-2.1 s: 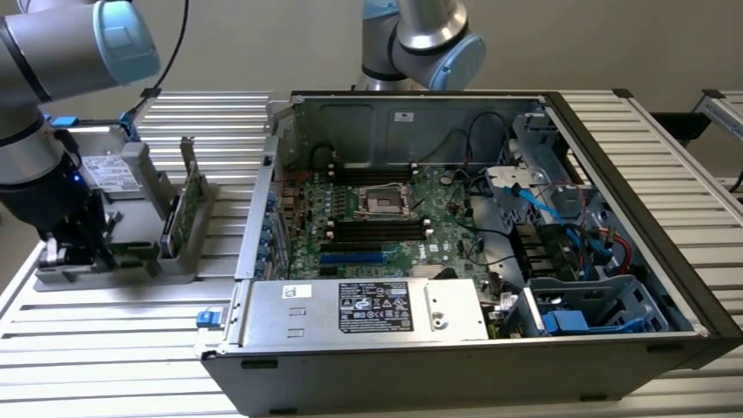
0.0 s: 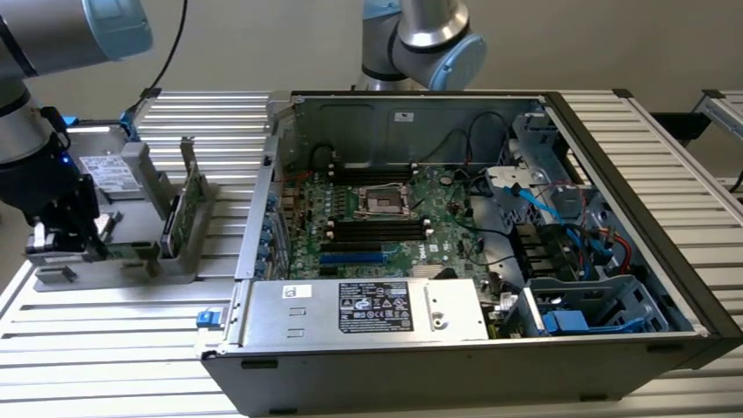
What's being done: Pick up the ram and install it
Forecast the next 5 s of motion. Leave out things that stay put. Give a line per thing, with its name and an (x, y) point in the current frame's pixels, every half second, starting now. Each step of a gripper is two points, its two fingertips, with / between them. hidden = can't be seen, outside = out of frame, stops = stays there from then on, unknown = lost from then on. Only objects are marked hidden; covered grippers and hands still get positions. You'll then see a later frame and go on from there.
green RAM stick: (84, 255) (76, 246) (68, 238) (60, 229) (52, 220) (45, 208) (39, 196) (37, 185) (44, 177) (50, 168) (59, 166)
gripper: (96, 254)/(95, 256) (90, 246)/(90, 249) (82, 236)/(81, 238) (75, 227)/(74, 229) (70, 218)/(69, 220) (64, 207)/(62, 210) (59, 196)/(58, 198) (58, 184)/(56, 187) (60, 173)/(58, 176) (70, 169)/(69, 171) (83, 165)/(82, 168)

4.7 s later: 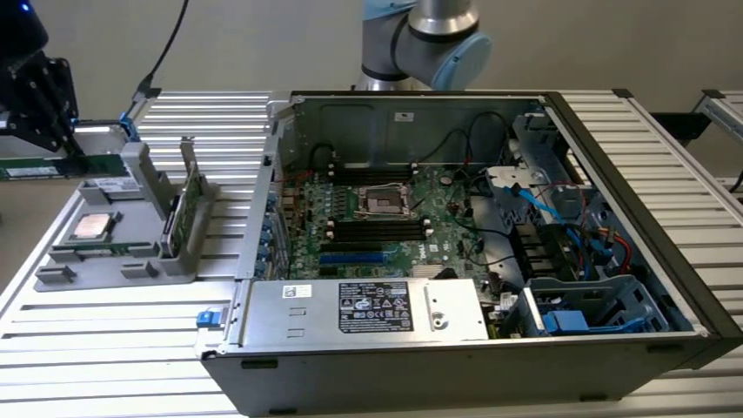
green RAM stick: (55, 167) (62, 165) (77, 163) (93, 160) (111, 158) (129, 155) (147, 152) (166, 149) (188, 147) (210, 145) (233, 143)
gripper: (75, 167)/(74, 170) (89, 164)/(88, 167) (104, 162)/(103, 165) (119, 160)/(118, 162) (135, 157)/(134, 160) (150, 155)/(149, 157) (167, 152)/(166, 155) (188, 150)/(187, 152) (210, 147)/(210, 150) (232, 145)/(232, 148) (254, 143)/(254, 146)

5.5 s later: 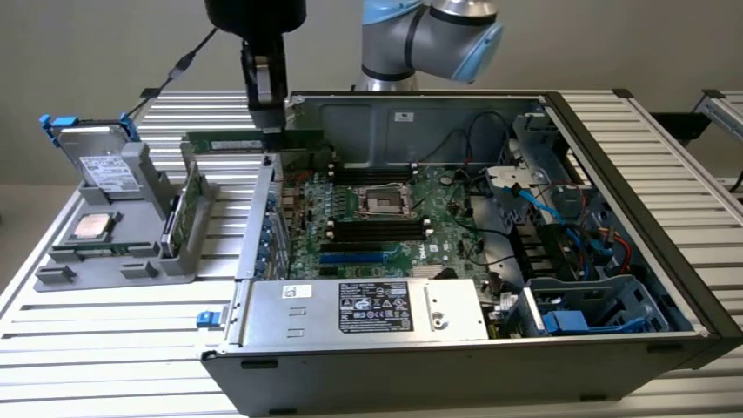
green RAM stick: (255, 142) (278, 140) (305, 138) (324, 137) (345, 136) (368, 136) (386, 137) (401, 138) (401, 141) stops
gripper: (276, 142)/(276, 144) (297, 140)/(298, 142) (319, 138)/(320, 141) (341, 137)/(342, 140) (363, 136)/(363, 139) (384, 135)/(385, 138) (404, 136)/(405, 139) (415, 138)/(416, 141) (415, 141)/(416, 143) (414, 144)/(415, 147) (414, 147)/(415, 150)

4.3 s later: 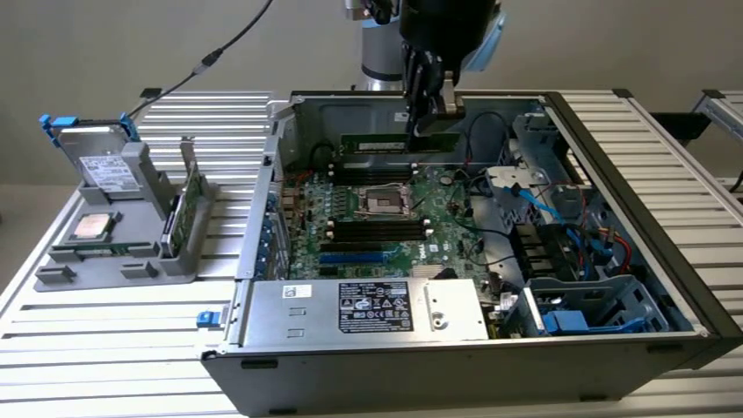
green RAM stick: (401, 143) (400, 146) (400, 149) (400, 152) (399, 155) (399, 159) (399, 163) (399, 167) (396, 169) stops
gripper: (415, 143)/(415, 145) (414, 146)/(415, 148) (414, 149)/(415, 151) (413, 152)/(414, 154) (413, 156)/(414, 158) (413, 159)/(413, 162) (413, 163)/(413, 166) (412, 167)/(413, 169) (410, 169)/(411, 171) stops

